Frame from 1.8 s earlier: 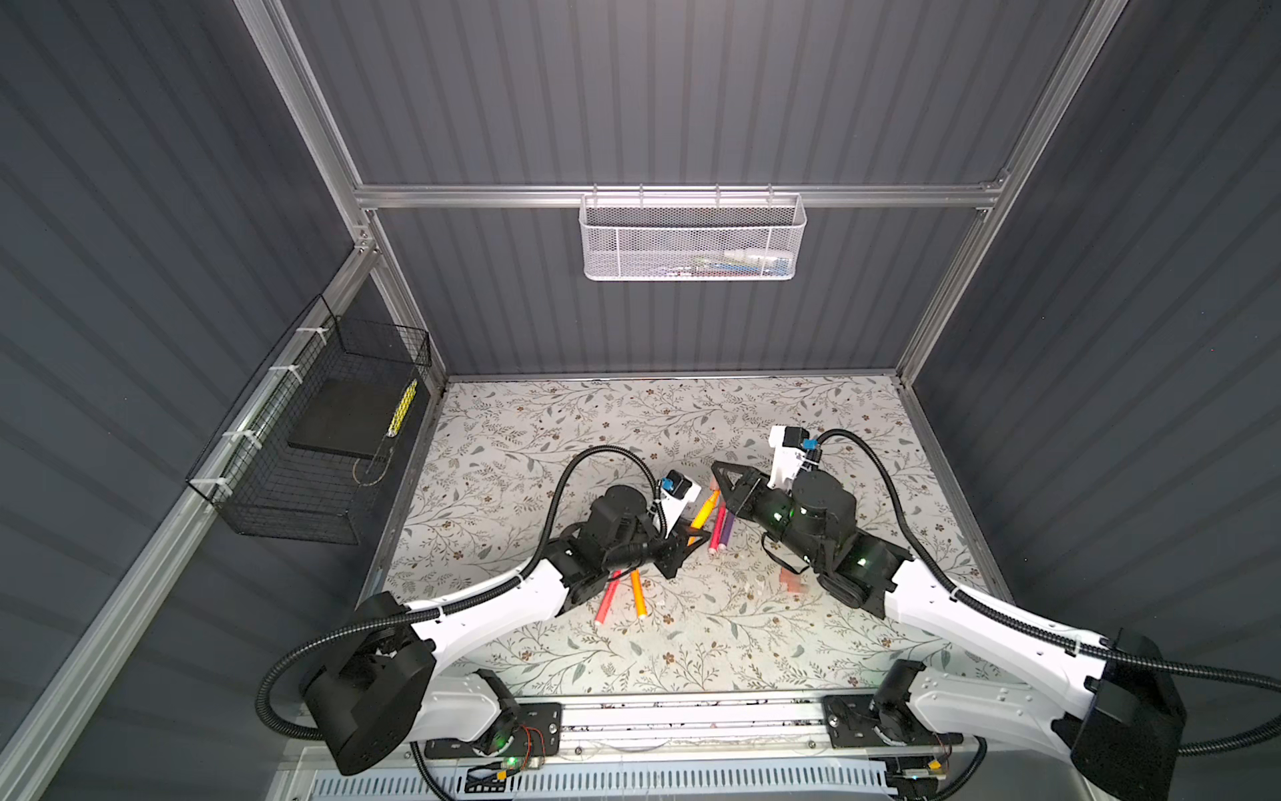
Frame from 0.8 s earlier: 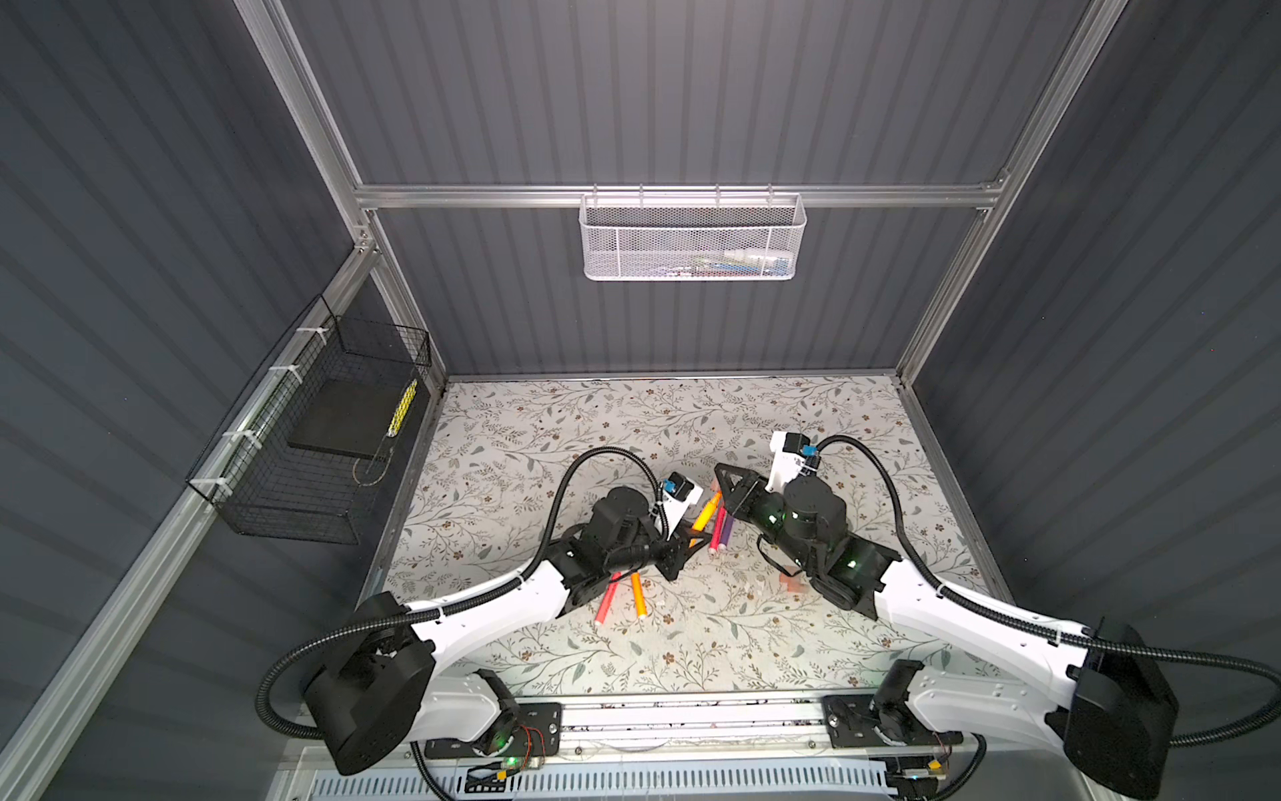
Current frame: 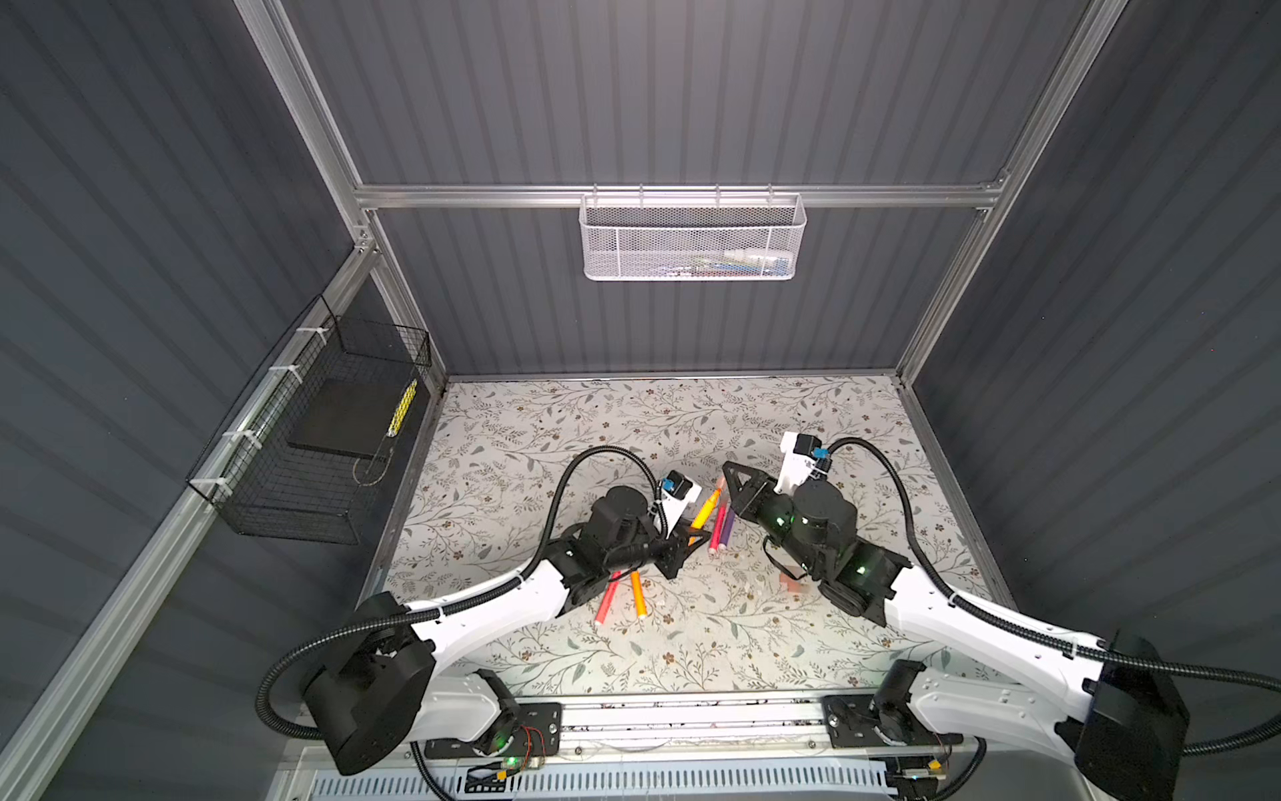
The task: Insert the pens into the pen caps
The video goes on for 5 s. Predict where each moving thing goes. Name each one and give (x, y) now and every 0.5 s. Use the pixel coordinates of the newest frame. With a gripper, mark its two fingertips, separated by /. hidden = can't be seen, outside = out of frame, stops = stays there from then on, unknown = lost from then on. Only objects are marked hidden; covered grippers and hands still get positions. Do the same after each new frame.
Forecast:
translucent pink pen cap: (723, 481) (723, 485) (718, 491) (717, 498) (714, 493) (713, 487) (713, 487) (713, 488) (716, 501) (732, 501) (727, 506)
robot's right gripper: (726, 463)/(730, 465) (727, 467)/(731, 468) (721, 475)/(724, 476) (716, 487)/(719, 488) (717, 498)/(723, 499) (714, 504)/(727, 504) (710, 464)/(723, 465) (702, 471)/(709, 472) (707, 486)/(710, 485) stops

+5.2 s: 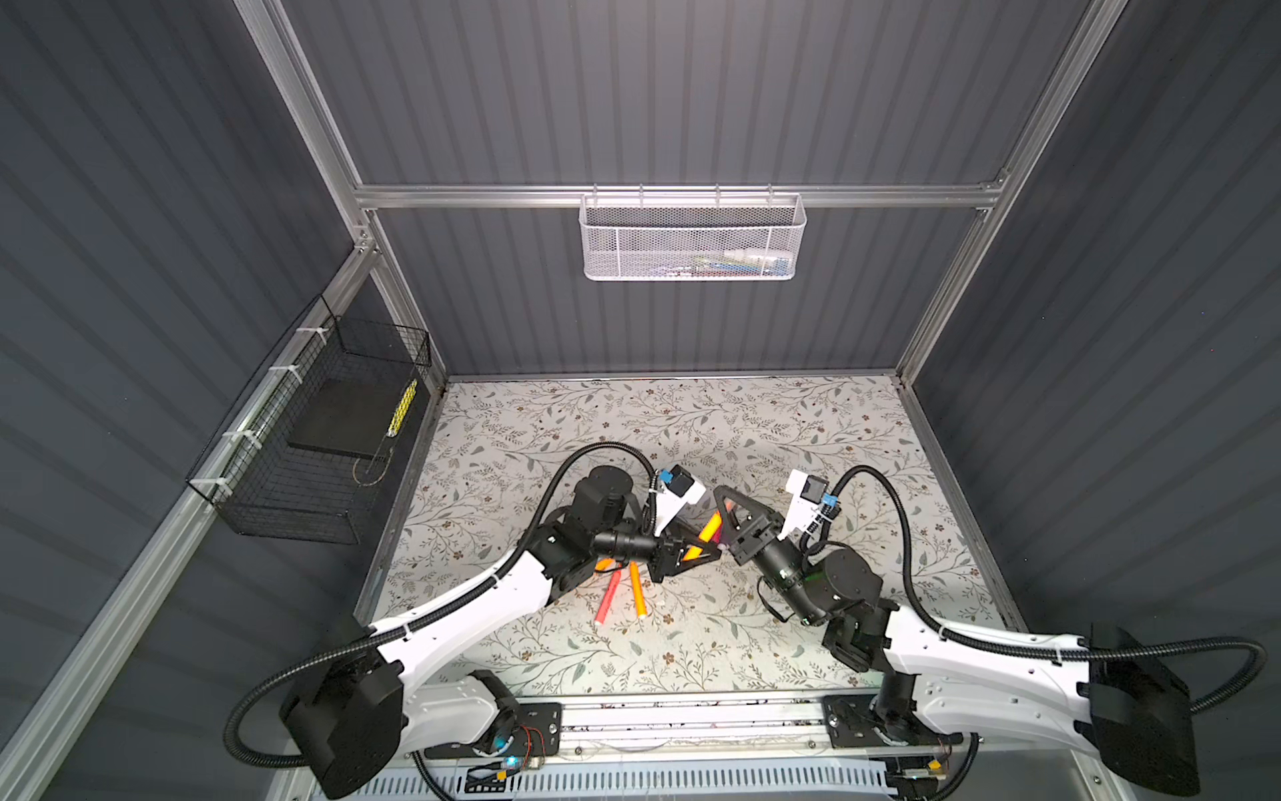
orange pen: (705, 535) (680, 479) (679, 519) (697, 531) (709, 543) stops
translucent pink pen cap: (725, 509) (693, 449) (680, 495) (699, 506) (711, 517) (711, 517) (711, 517) (711, 517) (711, 517) (711, 517) hidden
orange pen: (637, 587) (637, 587) (637, 587) (637, 587) (637, 587) (637, 587) hidden hidden hidden (699, 543) (712, 546)
robot's left gripper: (715, 542)/(717, 547) (689, 489)/(694, 492) (677, 538)/(683, 539) (689, 546)/(696, 547) (685, 533)/(702, 536) (626, 552)/(644, 550) (632, 597)/(651, 597) (633, 601)/(650, 600) (640, 596)/(647, 596) (692, 564)/(698, 565) (720, 564)/(726, 566)
robot's right gripper: (714, 492)/(717, 491) (722, 522)/(744, 521) (798, 503)/(838, 521) (852, 511)/(899, 539) (852, 511)/(899, 539) (848, 512)/(895, 540) (846, 513)/(893, 540) (846, 513)/(893, 540) (841, 513)/(887, 539) (751, 523)/(776, 533) (721, 529)/(731, 536)

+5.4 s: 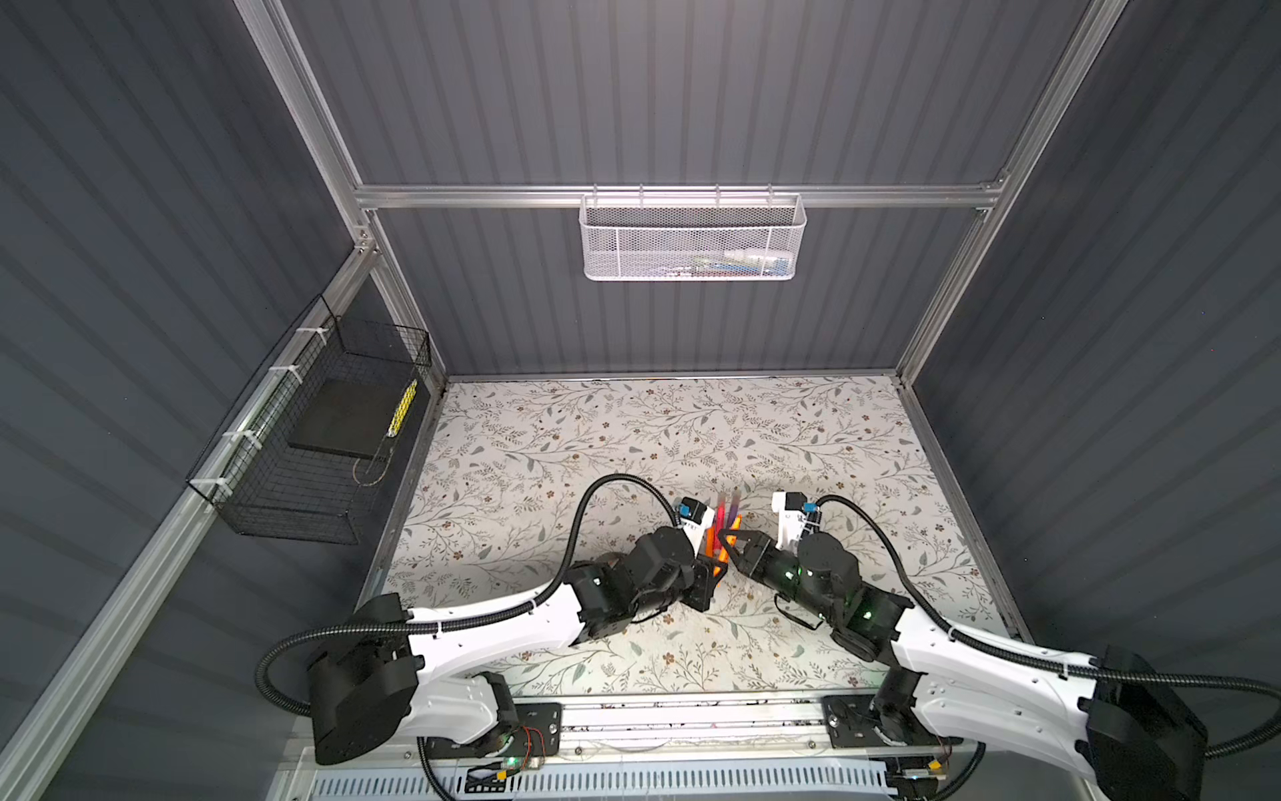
orange pen: (721, 549) (713, 549) (711, 549) (681, 506) (639, 490) (639, 485) stops
robot's left gripper: (718, 566)/(726, 569) (718, 568)/(724, 570) (715, 565)/(726, 570) (701, 549)/(707, 551) (628, 504)/(634, 505) (640, 496)/(647, 497) stops
robot's right gripper: (719, 532)/(722, 534) (703, 535)/(706, 536) (707, 535)/(710, 536) (708, 533)/(724, 540) (787, 544)/(811, 560) (810, 572)/(834, 589) (797, 577)/(816, 590) stops

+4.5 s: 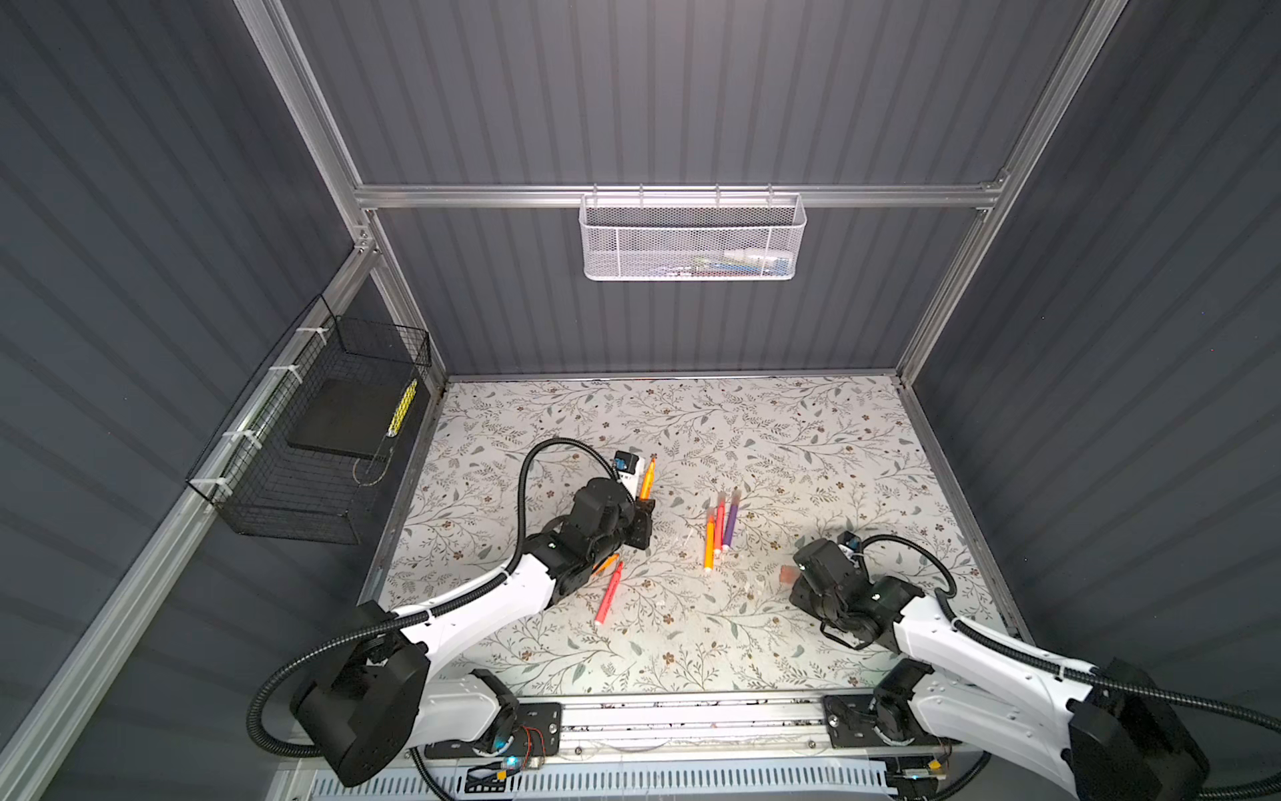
orange pen: (647, 483) (647, 483) (648, 487) (668, 507) (724, 567) (745, 582) (748, 583) (749, 577) stops
translucent pink pen cap: hidden hidden hidden (805, 531) (794, 520) (772, 519) (764, 520) (759, 525) stops
robot's left gripper: (647, 502)/(653, 504) (647, 502)/(653, 504) (648, 502)/(655, 504) (666, 512)/(671, 513) (726, 587)/(732, 590) (750, 601)/(755, 603) (753, 602)/(758, 605) (754, 595)/(759, 597) stops
robot's right gripper: (795, 585)/(811, 594) (792, 578)/(807, 587) (797, 581)/(804, 585) (806, 556)/(811, 559) (794, 511)/(798, 513) (773, 510)/(776, 511) (762, 511)/(765, 512) (760, 514)/(762, 516) (758, 515)/(761, 517) (760, 523)/(762, 525) (754, 529)/(756, 531)

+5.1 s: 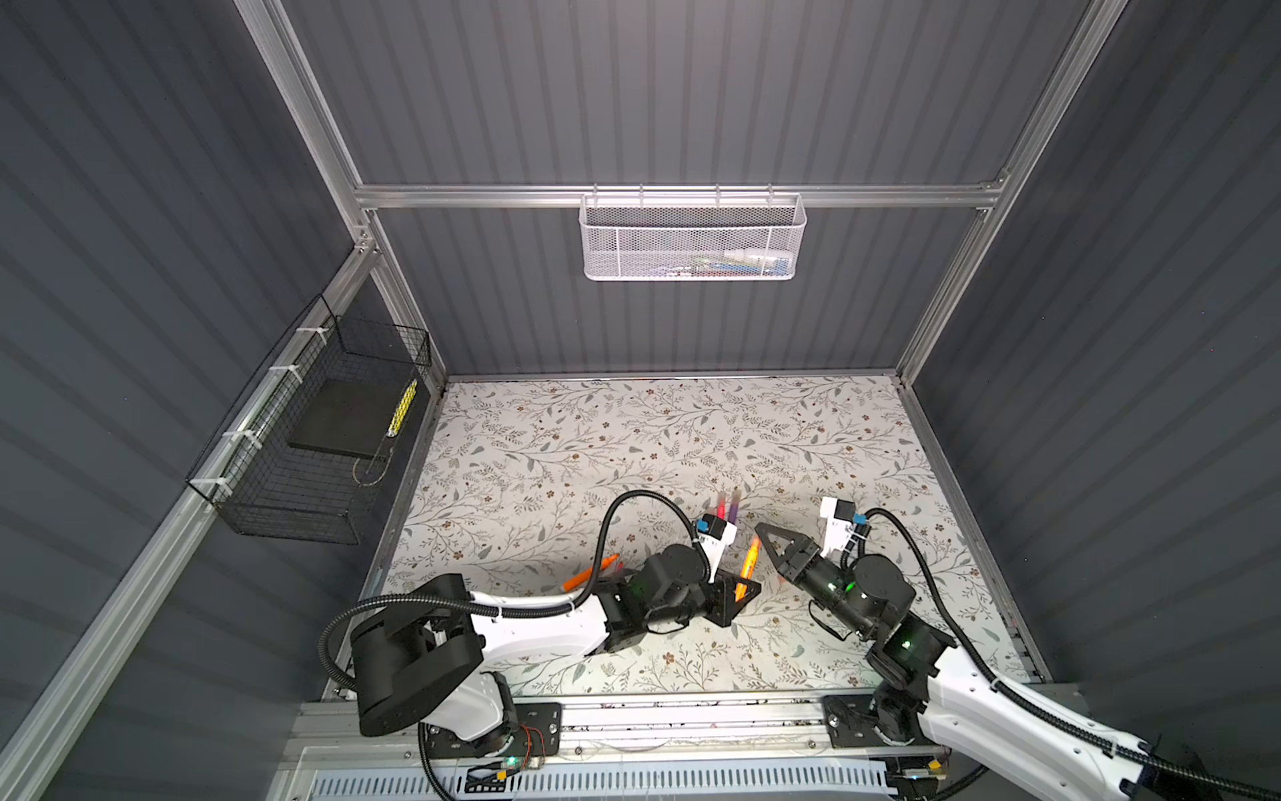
robot's right gripper: (757, 527)/(759, 529) (760, 520)/(761, 521) (760, 525)/(763, 526) (765, 529)/(768, 530) (763, 520)/(770, 521) (764, 504)/(774, 505) (752, 484)/(766, 488) (745, 481)/(757, 486) (736, 486)/(742, 488) (740, 495)/(743, 495) (741, 503)/(743, 501)

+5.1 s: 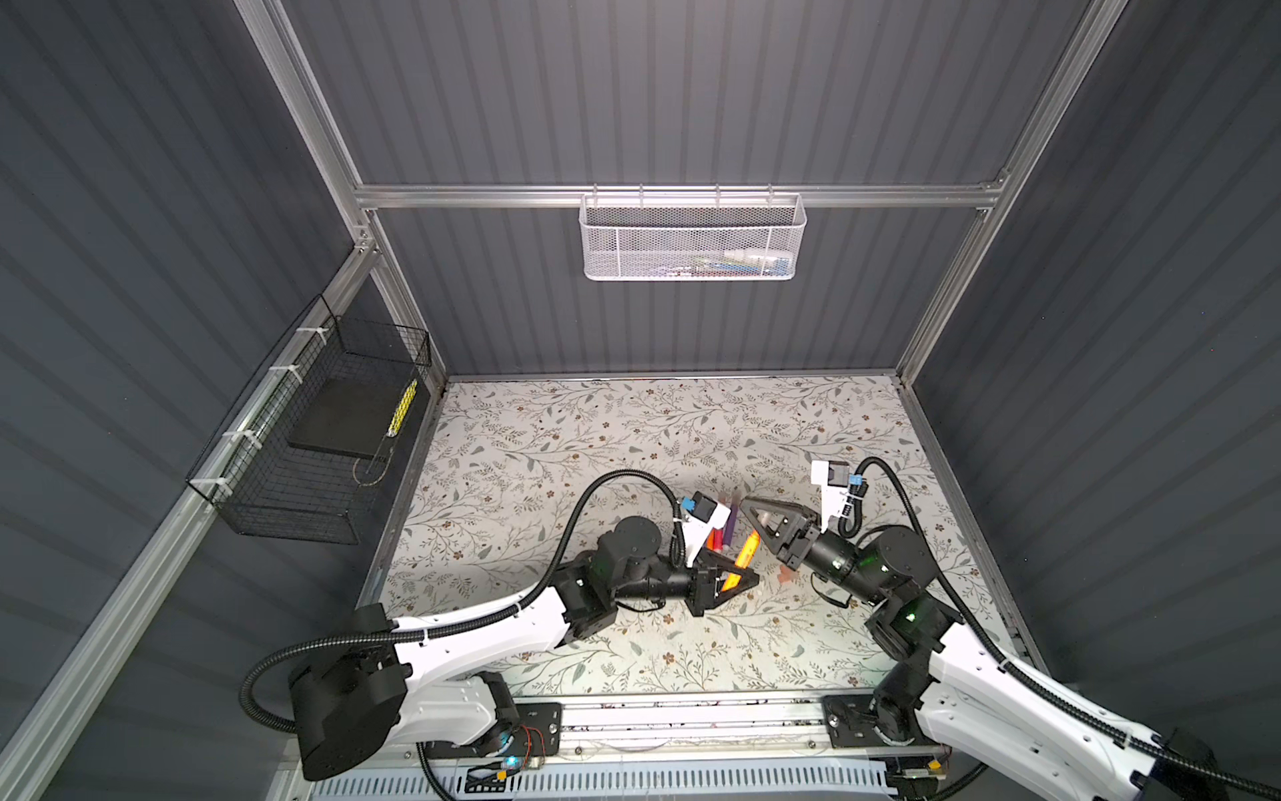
orange pen: (741, 561) (732, 552) (729, 549) (725, 547) (725, 551) (725, 555) (722, 549) (723, 536) (711, 523) (688, 509) (670, 499)
translucent pink pen cap: (759, 527) (749, 515) (745, 515) (741, 513) (742, 516) (744, 521) (740, 517) (741, 504) (727, 492) (698, 480) (675, 471)
robot's left gripper: (752, 573)/(756, 577) (747, 561)/(751, 565) (740, 559)/(745, 563) (734, 558)/(739, 562) (734, 558)/(738, 562) (735, 566)/(739, 570) (735, 560)/(738, 564) (739, 542)/(742, 546) (732, 533)/(735, 537) (724, 494)/(728, 498) (673, 526)/(679, 527)
robot's right gripper: (742, 505)/(743, 503) (738, 519)/(746, 511) (741, 490)/(751, 489) (732, 495)/(739, 498) (729, 497)/(731, 497) (732, 509)/(733, 507) (728, 508)/(727, 505) (734, 494)/(733, 491) (735, 488)/(735, 485) (718, 487)/(723, 474) (757, 524)/(785, 516)

